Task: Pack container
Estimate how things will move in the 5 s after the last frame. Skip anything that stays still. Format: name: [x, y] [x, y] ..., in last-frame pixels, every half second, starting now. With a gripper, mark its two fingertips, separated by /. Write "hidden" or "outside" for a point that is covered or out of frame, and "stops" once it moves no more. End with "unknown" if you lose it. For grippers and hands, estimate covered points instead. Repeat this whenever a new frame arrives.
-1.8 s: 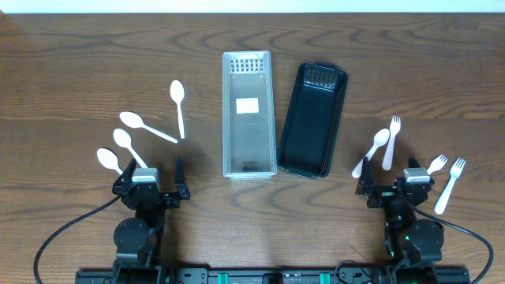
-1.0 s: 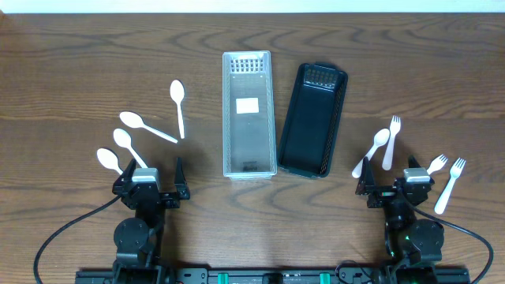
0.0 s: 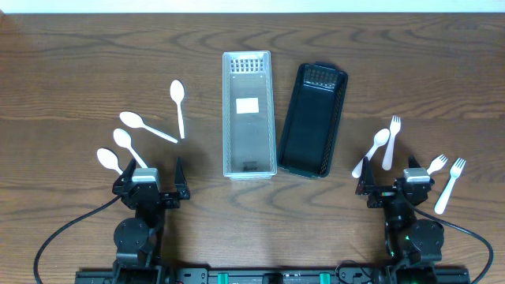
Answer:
left gripper: [133, 159]/[179, 158] [132, 160]/[178, 157] [131, 160]/[176, 157] [119, 148]/[167, 144] [163, 108]/[175, 133] [181, 84]/[185, 115] [192, 82]/[194, 110] [205, 83]/[206, 110] [214, 83]/[215, 110] [219, 89]/[219, 115] [224, 95]/[224, 119]
right gripper: [366, 158]/[412, 155] [366, 157]/[412, 155] [367, 157]/[411, 155] [374, 148]/[421, 147] [369, 145]/[377, 119] [369, 128]/[370, 97] [357, 123]/[358, 96] [344, 121]/[345, 97] [340, 120]/[341, 95] [337, 121]/[337, 97] [334, 122]/[333, 99]

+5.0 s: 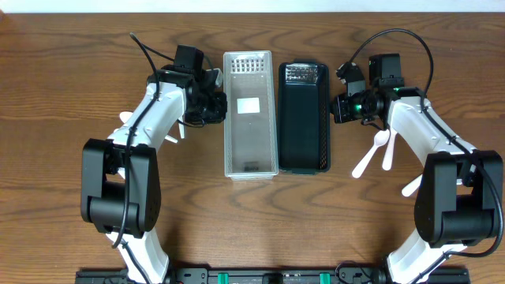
left gripper: [224, 95]/[224, 119] [218, 92]/[218, 117] [208, 91]/[208, 118] [191, 93]/[192, 122] [174, 95]/[176, 127] [165, 96]/[167, 129] stops
right gripper: [334, 122]/[333, 99] [338, 121]/[337, 97] [337, 126]/[335, 102] [329, 142]/[323, 118] [322, 158]/[312, 134] [326, 156]/[316, 131] [348, 127]/[344, 99] [369, 99]/[372, 67] [356, 121]/[363, 98] [347, 134]/[354, 114] [355, 139]/[364, 126]

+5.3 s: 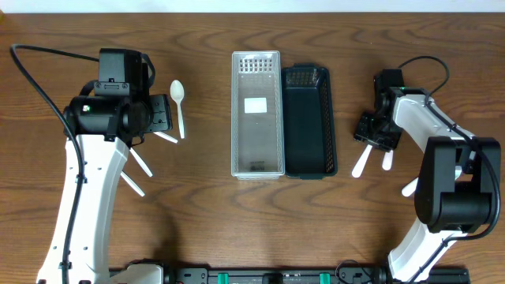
white plastic spoon: [368, 151] [366, 148] [365, 144] [327, 98] [311, 103] [304, 124] [301, 133] stops
right gripper: [365, 142]/[374, 136] [365, 142]/[372, 139] [363, 137]/[370, 136] [323, 95]/[332, 95] [340, 86]/[349, 76] [373, 87]/[384, 64] [384, 97]/[394, 71] [379, 113]/[388, 90] [377, 127]/[385, 109] [385, 129]/[395, 125] [388, 129]/[396, 128]

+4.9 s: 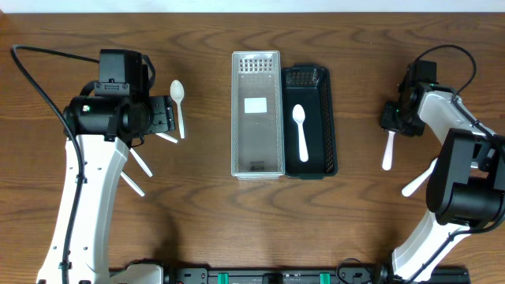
white plastic fork: [391, 143] [390, 142] [386, 133] [343, 103] [316, 138] [311, 145] stops
right gripper: [387, 129]/[396, 128] [388, 129]/[396, 129] [383, 116]/[392, 116] [338, 91]/[349, 92] [310, 109]/[325, 110] [397, 98]/[415, 80] [426, 129]/[443, 111] [420, 142]/[437, 126] [419, 143]/[436, 126] stops

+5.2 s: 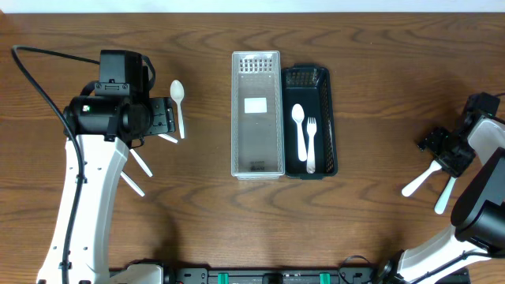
white plastic fork: [425, 175] [423, 173] [421, 175] [379, 159] [326, 139] [297, 139] [290, 141] stops
right gripper: [420, 147]/[436, 130] [427, 153]/[437, 150] [427, 156]/[435, 158] [381, 140]/[389, 142] [324, 119]/[333, 121] [306, 110]/[315, 98] [394, 114]/[409, 89] [445, 138]/[465, 118] [440, 168]/[458, 154] [444, 171]/[458, 163] [439, 172]/[450, 171]

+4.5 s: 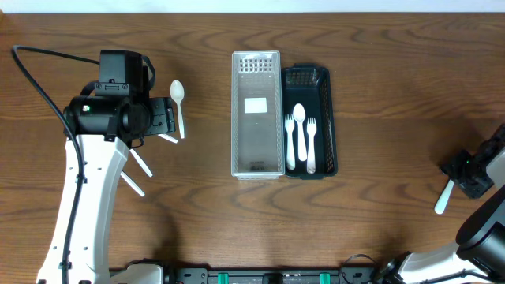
pale mint plastic fork: [450, 185] [443, 183] [436, 180] [431, 177] [430, 177] [430, 177] [428, 175] [427, 172] [420, 154] [358, 126] [312, 118]
right gripper: [444, 171]/[458, 163] [439, 172]/[450, 171] [434, 173]/[442, 178] [424, 160]/[435, 155] [416, 147]/[431, 131] [413, 149]/[429, 132] [418, 160]/[431, 152] [425, 164]/[432, 168] [419, 145]/[426, 150] [354, 119]/[363, 122] [307, 104]/[318, 105]

